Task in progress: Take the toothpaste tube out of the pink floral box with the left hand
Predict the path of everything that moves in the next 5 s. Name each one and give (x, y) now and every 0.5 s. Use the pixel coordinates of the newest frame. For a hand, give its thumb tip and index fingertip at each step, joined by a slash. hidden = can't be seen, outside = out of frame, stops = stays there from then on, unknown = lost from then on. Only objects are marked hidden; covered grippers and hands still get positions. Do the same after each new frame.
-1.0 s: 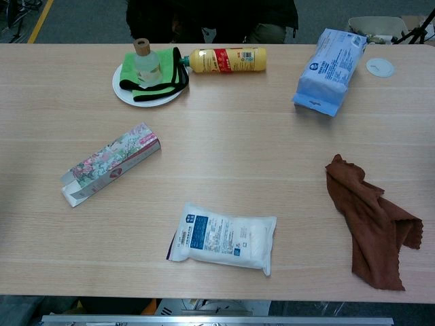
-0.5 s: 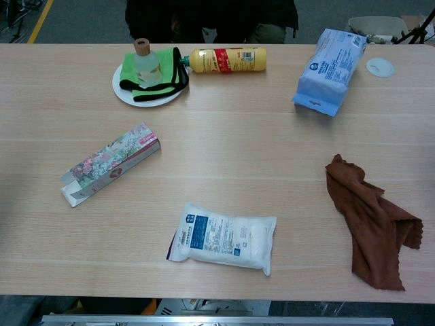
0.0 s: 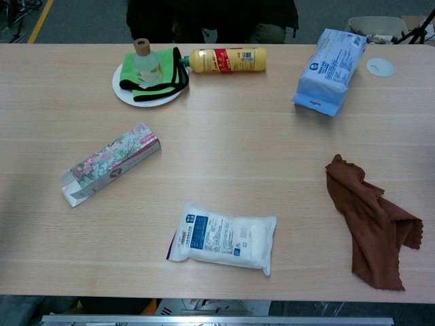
pink floral box: (112, 164) (112, 164) (112, 164) (112, 164) (112, 164) (112, 164) (112, 164) (112, 164) (111, 162) (110, 157) (112, 135)
left robot hand: outside (39, 168)/(43, 126) (82, 182)/(91, 137) (102, 171)/(106, 128) (108, 163)/(101, 125) (120, 162)/(105, 124) (124, 165)/(108, 127) (126, 171)/(113, 131) (118, 176)/(113, 139) (115, 172)/(114, 139) (116, 153)/(112, 115)

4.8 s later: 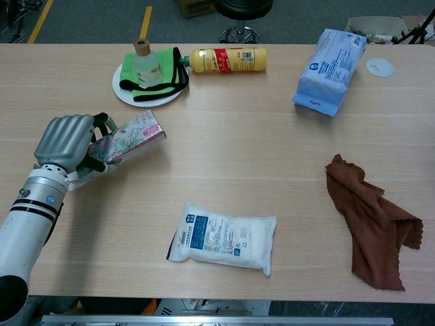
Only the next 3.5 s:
pink floral box: (112, 149) (112, 113) (103, 87) (102, 106) (111, 135) (113, 141) stops
left robot hand: (118, 166)/(116, 130) (113, 133)/(105, 93) (103, 113)/(90, 70) (101, 128)/(95, 89) (95, 145)/(95, 98) (81, 131)/(79, 86) (37, 136)/(36, 92) outside

